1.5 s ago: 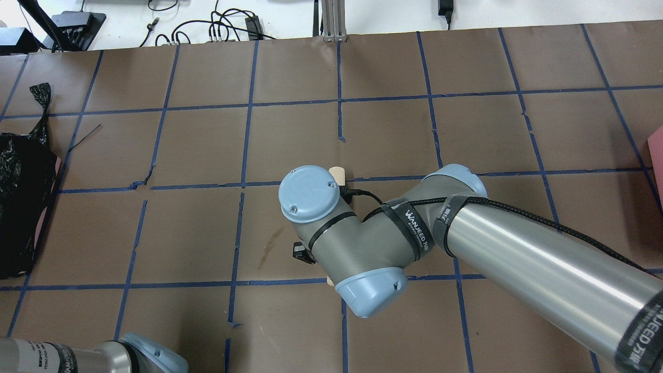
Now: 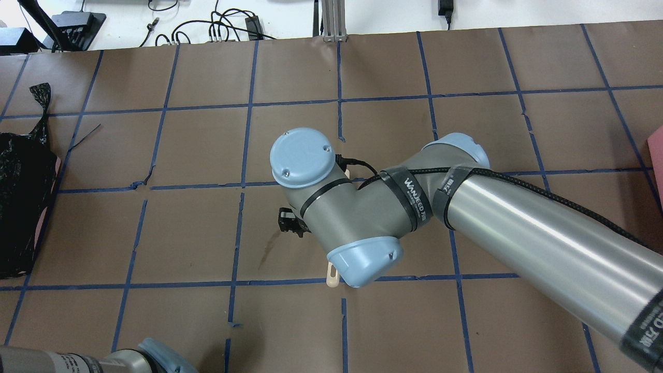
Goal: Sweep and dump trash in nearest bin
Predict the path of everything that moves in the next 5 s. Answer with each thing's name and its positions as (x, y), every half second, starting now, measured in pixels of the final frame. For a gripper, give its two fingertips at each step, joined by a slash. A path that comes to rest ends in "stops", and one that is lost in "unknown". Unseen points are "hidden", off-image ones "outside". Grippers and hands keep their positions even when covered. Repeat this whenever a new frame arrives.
white dustpan: hidden hidden (31, 115) (116, 75) (200, 83) (267, 98) (311, 104) (340, 108) (342, 107) stops
robot's left gripper: outside outside outside (36, 80)/(47, 89) (138, 96)/(149, 103) (236, 120)/(248, 126) (286, 132)/(299, 135) (314, 132)/(328, 132) (324, 133)/(338, 132) (326, 137)/(340, 137) (327, 139)/(340, 139)
robot's right gripper: (298, 218)/(342, 220) (319, 170)/(366, 174) (358, 141)/(408, 147) (405, 127)/(457, 132) (449, 118)/(504, 122) (476, 111)/(533, 116) stops

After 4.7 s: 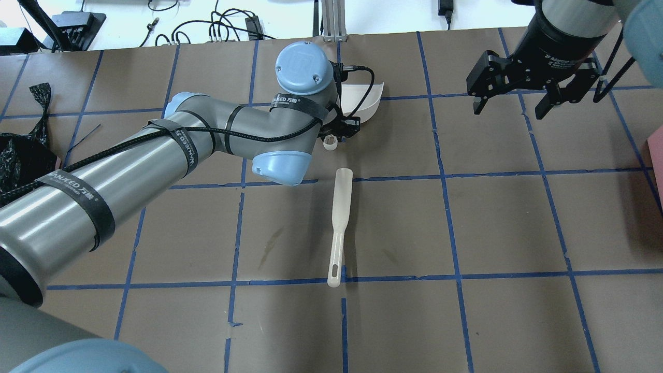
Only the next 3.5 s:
robot's left gripper: (327, 138)/(340, 138) (326, 139)/(341, 140) (304, 131)/(343, 131) (225, 123)/(267, 120) (157, 114)/(208, 113) (166, 135)/(218, 136) (174, 148)/(225, 150) (169, 146)/(221, 147)
robot's right gripper: (478, 111)/(535, 116) (478, 111)/(535, 116) (478, 110)/(535, 114) (471, 110)/(529, 114) (462, 116)/(519, 118) (459, 117)/(516, 119) (459, 117)/(516, 119) (461, 109)/(518, 109)

